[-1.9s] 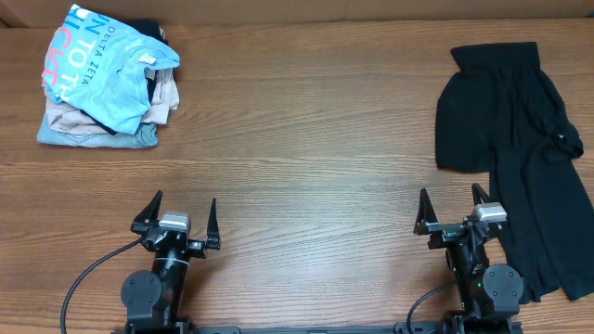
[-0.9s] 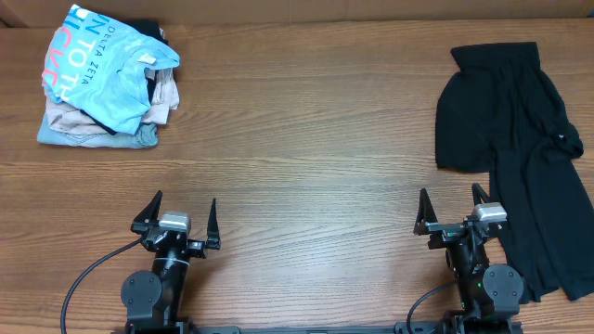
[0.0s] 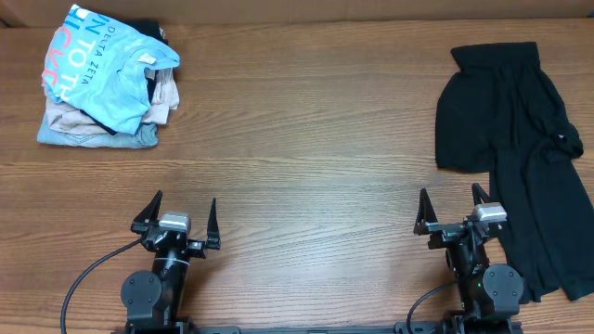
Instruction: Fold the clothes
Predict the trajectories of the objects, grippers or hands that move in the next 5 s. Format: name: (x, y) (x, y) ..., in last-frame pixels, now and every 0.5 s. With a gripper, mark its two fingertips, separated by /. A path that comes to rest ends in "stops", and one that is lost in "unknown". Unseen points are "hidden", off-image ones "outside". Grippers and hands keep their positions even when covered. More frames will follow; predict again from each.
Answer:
robot's left gripper: (161, 193)/(213, 200) (161, 193)/(213, 200) (161, 193)/(213, 200) (161, 193)/(213, 200) (161, 193)/(213, 200) (159, 192)/(212, 199) (143, 164)/(201, 173) (151, 109)/(204, 118) (171, 108)/(216, 114) (176, 113)/(219, 118) (177, 113)/(218, 118)
robot's right gripper: (420, 191)/(470, 186) (420, 191)/(470, 186) (420, 191)/(470, 186) (420, 191)/(470, 186) (420, 191)/(470, 186) (413, 194)/(463, 184) (425, 177)/(480, 167) (414, 129)/(464, 121) (414, 112)/(458, 112) (430, 147)/(461, 153) (440, 155)/(458, 159)

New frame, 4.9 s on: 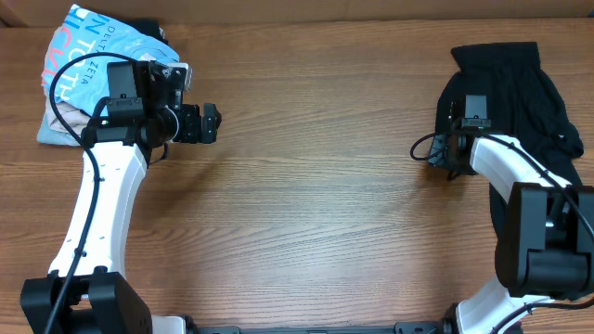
black t-shirt: (522, 156) (522, 156) (515, 156) (415, 180) (370, 194) (370, 194) (370, 194) (372, 191) (376, 182) (382, 172) (384, 170)
robot's left gripper: (177, 113)/(219, 118) (177, 113)/(218, 118) (177, 113)/(218, 118) (152, 113)/(199, 117) (145, 115)/(192, 118) (175, 106)/(221, 116) (181, 111)/(224, 121) (182, 113)/(224, 122) (183, 105)/(224, 114) (183, 100)/(224, 109) (182, 97)/(226, 107)
robot's right gripper: (439, 155)/(460, 161) (445, 156)/(447, 156) (412, 155)/(412, 155) (284, 179)/(284, 179) (279, 163)/(311, 155) (385, 129)/(406, 136) (386, 142)/(395, 146) (387, 117)/(387, 117) (401, 44)/(401, 44) (431, 24)/(431, 24) (412, 24)/(449, 39)

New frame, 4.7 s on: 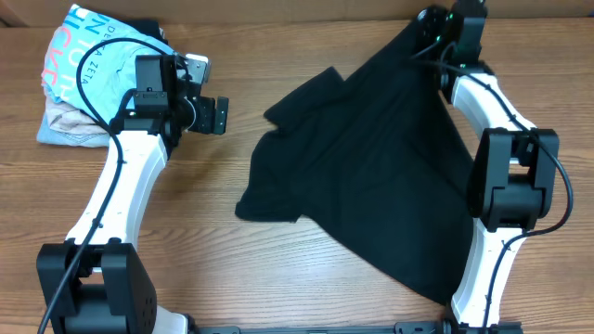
robot's left gripper: (183, 98)/(225, 108) (183, 98)/(226, 108) (183, 99)/(226, 110) (183, 100)/(226, 111) (183, 100)/(226, 111) (181, 100)/(224, 111) (179, 99)/(223, 110) (179, 99)/(223, 110) (179, 99)/(223, 110) (189, 78)/(231, 91) (265, 101)/(295, 126)
robot's right gripper: (433, 4)/(441, 7) (414, 57)/(453, 73) (496, 112)/(532, 148) (508, 165)/(538, 203) (494, 198)/(520, 235) (506, 208)/(526, 235) (508, 217)/(526, 240) (525, 211)/(525, 211) (567, 145)/(573, 153) (550, 137)/(571, 165) (481, 126)/(511, 154)

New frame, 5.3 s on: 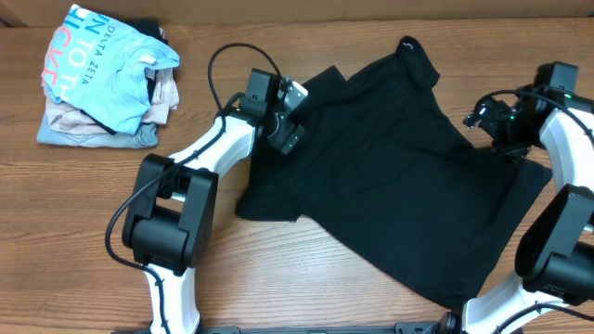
black t-shirt: (393, 171) (388, 171) (327, 166) (312, 164) (312, 164) (312, 164) (312, 164) (312, 164) (318, 161) (322, 160) (324, 161)
robot's left gripper: (266, 108)/(295, 133) (245, 112)/(280, 130) (161, 152)/(202, 148) (163, 142)/(206, 138) (146, 132)/(198, 120) (161, 224)/(200, 197) (181, 248)/(204, 224) (200, 229)/(204, 226) (199, 217)/(199, 217) (190, 159)/(190, 159) (190, 158)/(190, 158)
robot's right gripper: (464, 122)/(496, 148) (457, 128)/(490, 153) (436, 123)/(471, 144) (425, 112)/(463, 135) (427, 165)/(473, 195) (402, 211)/(435, 235) (400, 214)/(431, 237) (404, 218)/(431, 238) (399, 250)/(418, 267) (388, 262)/(408, 281) (366, 266)/(389, 284)

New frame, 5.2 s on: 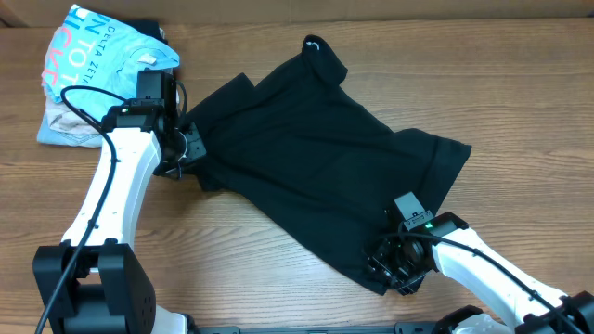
black t-shirt: (325, 161) (327, 160) (336, 149) (342, 150) (344, 153) (340, 156) (337, 155) (335, 152) (333, 145) (331, 135) (329, 125)
robot's left gripper: (190, 158)/(190, 158) (185, 148)/(185, 148) (185, 123)/(185, 123) (196, 122)/(196, 122) (207, 121)/(207, 121) (230, 101)/(230, 101) (236, 103)/(236, 103) (235, 100)/(235, 100) (214, 30)/(214, 30) outside outside
robot's right gripper: (368, 271)/(386, 284) (389, 276)/(389, 276) (441, 248)/(441, 248) (488, 230)/(488, 230) (473, 246)/(473, 246) (470, 214)/(470, 214) (456, 204)/(456, 204) (452, 212)/(452, 212) (504, 163)/(504, 163) (574, 140)/(574, 140) (559, 62)/(559, 62)

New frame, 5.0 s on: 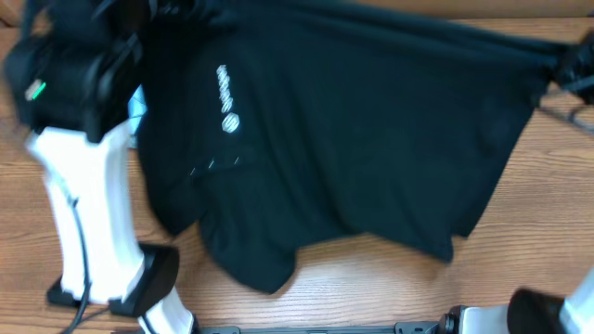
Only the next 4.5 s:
black t-shirt: (329, 125) (347, 56) (342, 43) (324, 80) (327, 106) (331, 134) stops
robot's left gripper: outside outside outside (193, 66)/(193, 66) (204, 131)/(204, 131) (200, 183)/(201, 183) (209, 136)/(209, 136) (206, 112)/(215, 111) (193, 107)/(236, 104) (229, 9)/(277, 26)
robot's right gripper: (559, 62)/(559, 62) outside (508, 38)/(508, 38) (488, 107)/(488, 107) (462, 184)/(462, 184) (449, 245)/(449, 245) (446, 210)/(446, 210) (448, 187)/(448, 187) (434, 174)/(457, 194) (447, 108)/(484, 126)

